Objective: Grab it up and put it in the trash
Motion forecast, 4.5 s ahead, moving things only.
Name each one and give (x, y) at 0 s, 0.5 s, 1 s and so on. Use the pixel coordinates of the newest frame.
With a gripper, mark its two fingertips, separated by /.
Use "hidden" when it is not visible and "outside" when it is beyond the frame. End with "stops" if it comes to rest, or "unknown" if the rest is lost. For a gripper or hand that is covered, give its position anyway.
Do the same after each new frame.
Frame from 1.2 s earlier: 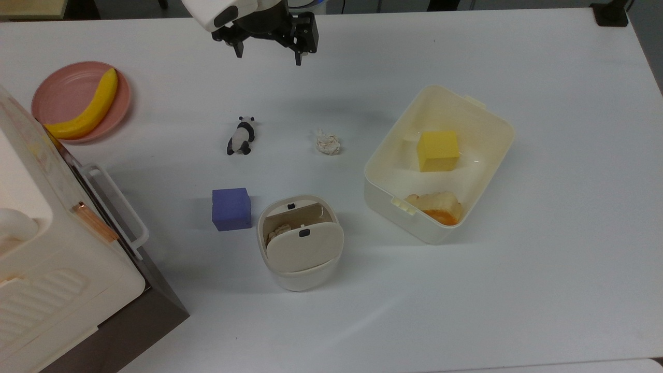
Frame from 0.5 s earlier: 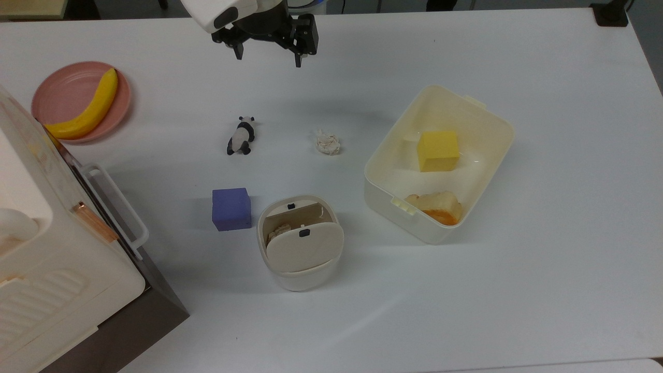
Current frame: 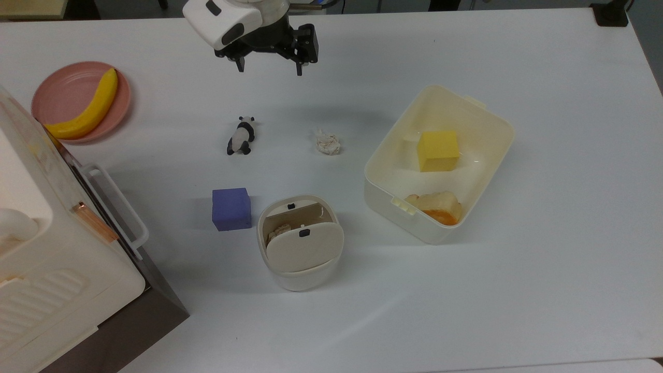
crumpled white paper ball: (327, 143) (327, 143) (327, 143) hidden hidden hidden (271, 160) hidden hidden hidden
gripper: (246, 67)/(298, 70) (254, 79)/(305, 79) (273, 118)/(318, 114) (303, 148)/(343, 143) (314, 150)/(329, 148) (309, 149)/(312, 149) (267, 181)/(280, 184) (260, 195)/(303, 220) (249, 156)/(297, 178) (226, 86)/(279, 93)

